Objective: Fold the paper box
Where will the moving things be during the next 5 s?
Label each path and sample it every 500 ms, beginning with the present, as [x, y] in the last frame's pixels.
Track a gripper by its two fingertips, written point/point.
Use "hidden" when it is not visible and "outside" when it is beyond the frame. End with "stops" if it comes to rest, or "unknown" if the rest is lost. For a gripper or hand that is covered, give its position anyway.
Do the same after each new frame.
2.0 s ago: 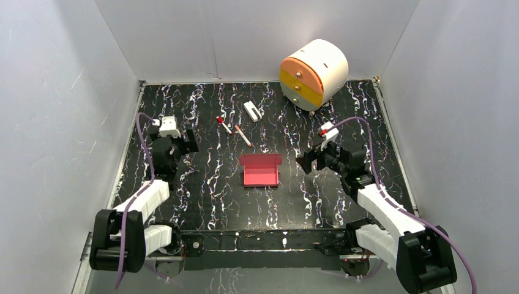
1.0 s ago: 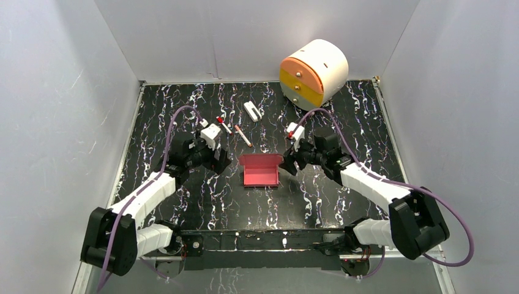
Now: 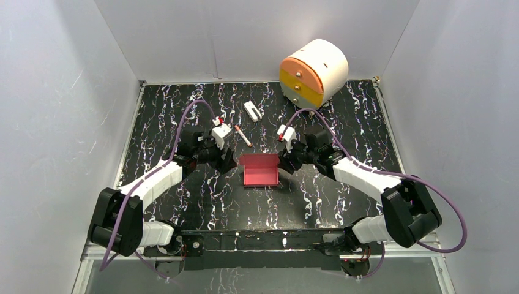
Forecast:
robot's left gripper: [226, 153]/[237, 164] [227, 153]/[237, 164] [233, 153]/[241, 163] [238, 156]/[242, 162] [238, 157]/[241, 162] [239, 159]/[241, 162] [241, 160]/[242, 162] [247, 161]/[248, 162] [237, 149]/[240, 152] [231, 145]/[238, 155] [240, 149]/[243, 156]

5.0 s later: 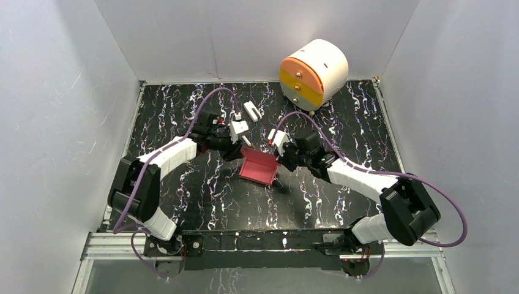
pink paper box: [259, 166] [259, 166] [258, 163] [256, 164] [254, 167] [253, 170] [251, 173] stops
robot's left gripper: [241, 150]/[243, 156] [244, 153]/[244, 154] [241, 153]/[242, 154] [241, 155]/[242, 155] [240, 158]/[241, 158] [241, 161]/[242, 161] [239, 165]/[240, 165] [238, 170]/[240, 170] stops
robot's right gripper: [276, 160]/[276, 160] [276, 159]/[276, 159] [275, 154]/[275, 154] [272, 153]/[272, 153] [271, 156]/[271, 156] [272, 160]/[272, 160] [270, 165]/[270, 165] [269, 172]/[269, 172] [266, 183]/[275, 182] [258, 180]/[277, 175] [248, 169]/[261, 164]

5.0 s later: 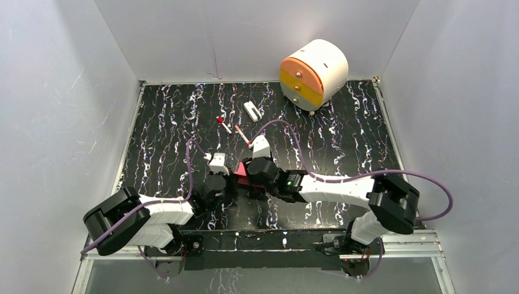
robot's left gripper: [237, 174]/[239, 174] [231, 180]/[237, 181] [222, 179]/[238, 178] [228, 173]/[236, 172] [234, 171]/[243, 172] [238, 169]/[246, 170] [239, 170]/[246, 170] [238, 170]/[246, 170] [221, 159]/[237, 155] [210, 165]/[225, 158] [213, 165]/[225, 161]
robot's right gripper: [248, 170]/[260, 165] [247, 178]/[258, 173] [248, 181]/[259, 176] [248, 181]/[258, 175] [247, 182]/[257, 175] [249, 196]/[261, 181] [254, 194]/[263, 180] [255, 188]/[257, 186] [256, 188]/[256, 188] [255, 186]/[255, 186] [259, 176]/[259, 176]

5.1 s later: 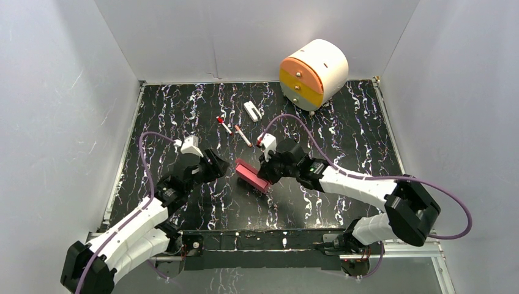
robot's left gripper: [217, 167]/[228, 163] [227, 170]/[236, 167] [235, 165]/[238, 164] [235, 165]/[238, 164] [234, 165]/[236, 164] [234, 165]/[236, 164] [234, 165]/[236, 164] [227, 167]/[234, 165] [227, 158]/[233, 156] [239, 164]/[241, 163] [238, 166]/[240, 166]
robot's right gripper: [257, 175]/[257, 175] [255, 175]/[255, 175] [254, 176]/[256, 174] [247, 183]/[252, 177] [244, 185]/[249, 179] [240, 192]/[254, 177] [249, 191]/[257, 181] [256, 185]/[259, 180] stops

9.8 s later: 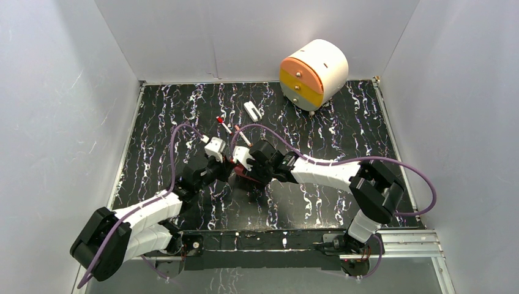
robot's right gripper: [256, 178]/[258, 173] [256, 178]/[258, 173] [254, 180]/[258, 171] [256, 171]/[269, 156] [269, 173]/[276, 169] [270, 173]/[273, 171] [268, 170]/[269, 169] [267, 166]/[267, 166] [269, 165]/[269, 165] stops

